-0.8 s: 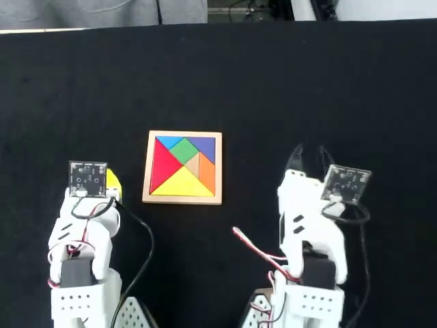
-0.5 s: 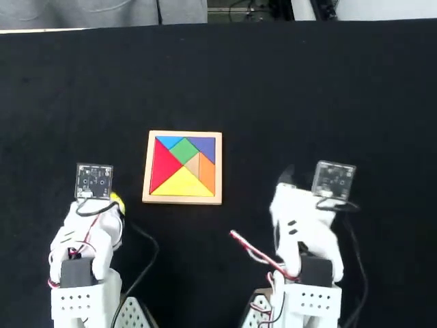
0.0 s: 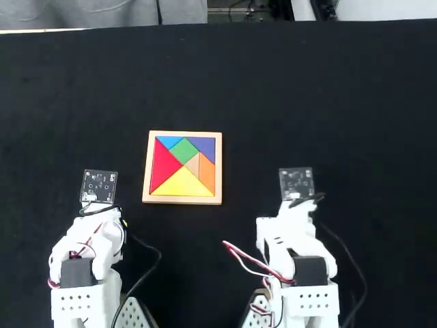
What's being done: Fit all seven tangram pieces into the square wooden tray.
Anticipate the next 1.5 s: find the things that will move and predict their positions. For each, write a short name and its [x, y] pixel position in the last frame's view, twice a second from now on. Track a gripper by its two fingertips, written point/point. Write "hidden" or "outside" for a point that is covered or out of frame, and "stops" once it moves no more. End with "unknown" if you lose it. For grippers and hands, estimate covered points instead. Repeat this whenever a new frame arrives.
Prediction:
right gripper: [291, 219]/[278, 219] [281, 222]/[272, 224] stops

